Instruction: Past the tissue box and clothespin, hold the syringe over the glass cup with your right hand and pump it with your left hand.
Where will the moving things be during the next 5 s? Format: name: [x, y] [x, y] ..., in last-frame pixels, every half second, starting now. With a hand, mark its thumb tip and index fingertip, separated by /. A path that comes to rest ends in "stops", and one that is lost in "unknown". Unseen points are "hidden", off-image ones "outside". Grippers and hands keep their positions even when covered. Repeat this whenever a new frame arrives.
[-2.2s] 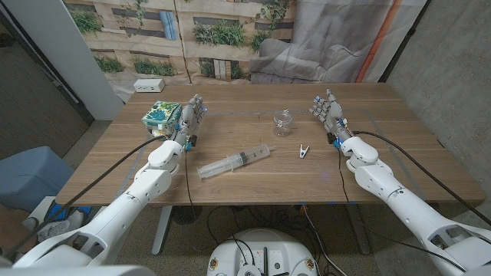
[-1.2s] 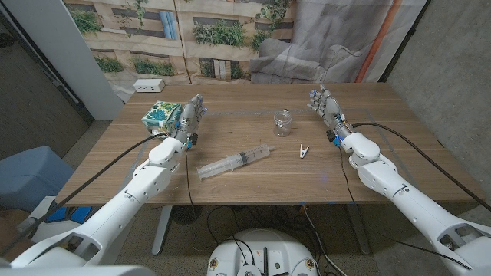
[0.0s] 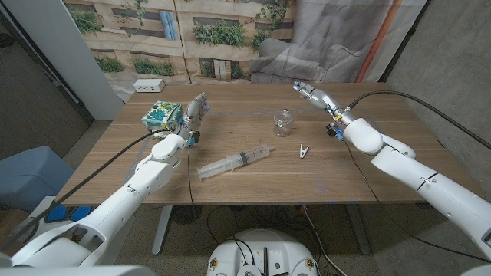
left robot hand: [203, 93]/[206, 97] [201, 93]/[203, 97] [197, 92]/[200, 96] [194, 92]/[197, 95] [191, 93]/[194, 96] [190, 95]/[193, 98] [190, 97]/[193, 100] [190, 100]/[194, 101] [190, 101]/[194, 103] stops
right robot hand: [295, 87]/[296, 82] [280, 97]/[283, 86] [273, 111]/[273, 94] [267, 125]/[264, 103] [265, 136]/[259, 112] [264, 144]/[256, 119] [263, 148]/[252, 124] [260, 153]/[247, 130] [258, 158]/[243, 136] [258, 163]/[242, 141] [258, 166]/[243, 146]

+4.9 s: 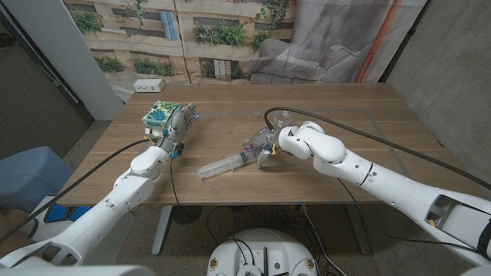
large clear plastic syringe: [235, 162] [235, 162] [235, 162] [236, 161] [237, 160] [238, 158] [240, 153] [243, 147] [247, 140] [251, 132] [255, 124]
left robot hand: [190, 104]/[195, 105] [190, 106]/[194, 107] [189, 107]/[194, 108] [189, 108]/[194, 108] [189, 109]/[194, 109] [189, 109]/[194, 110] [190, 106]/[195, 107] [191, 102]/[197, 102] [192, 97]/[197, 97] [191, 94]/[198, 92] [190, 90]/[198, 87]
right robot hand: [259, 166]/[243, 145] [258, 166]/[243, 148] [257, 165]/[242, 151] [257, 163]/[244, 151] [258, 162]/[246, 150] [259, 161]/[247, 150] [261, 158]/[251, 145] [263, 154]/[255, 138] [267, 149]/[261, 132] [269, 144]/[266, 128] [271, 139]/[271, 124]

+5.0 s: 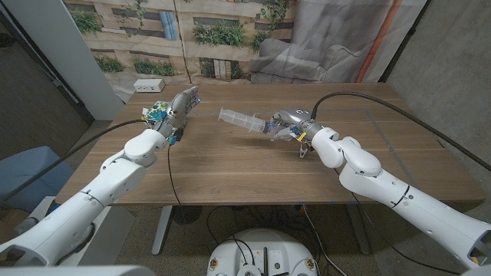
large clear plastic syringe: [255, 124] [261, 120] [268, 116] [273, 114] [275, 112] [278, 110] [281, 108] [282, 106] stops
left robot hand: [190, 90]/[198, 87] [192, 84]/[202, 80] [197, 79]/[210, 74] [204, 75]/[219, 70] [212, 74]/[226, 68] [219, 73]/[232, 67] [222, 71]/[236, 65] [227, 69]/[242, 64] [232, 69]/[247, 64] [236, 71]/[251, 67] [238, 72]/[254, 67]
right robot hand: [271, 139]/[271, 124] [275, 136]/[277, 120] [280, 133]/[284, 116] [284, 131]/[289, 114] [288, 128]/[292, 113] [291, 126]/[295, 112] [293, 126]/[297, 112] [294, 125]/[298, 111] stops

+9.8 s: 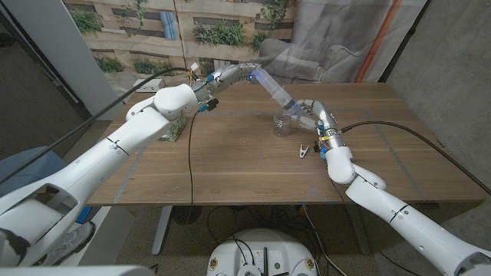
large clear plastic syringe: [283, 98] [285, 98] [285, 99] [286, 100] [287, 100] [287, 100] [288, 101] [290, 100] stops
left robot hand: [242, 71]/[259, 65] [245, 71]/[262, 66] [246, 71]/[263, 67] [248, 71]/[265, 67] [250, 71]/[268, 66] [253, 71]/[270, 66] [255, 71]/[273, 67] [257, 71]/[275, 67] [260, 71]/[278, 68] [263, 72]/[281, 69] [266, 73]/[283, 70]

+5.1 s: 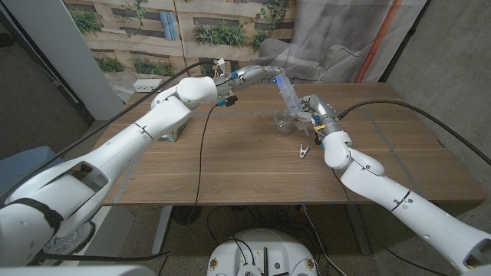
large clear plastic syringe: [293, 103] [295, 104] [298, 104] [300, 104] [302, 104] [303, 104] [303, 105] [303, 107] [304, 108] [302, 110] [296, 112]
left robot hand: [266, 73]/[284, 71] [267, 74]/[286, 72] [269, 74]/[286, 74] [272, 74]/[288, 74] [275, 74]/[292, 75] [276, 74]/[293, 76] [276, 74]/[293, 76] [272, 73]/[289, 75] [266, 70]/[283, 70] [253, 71]/[269, 68] [238, 75]/[253, 72]

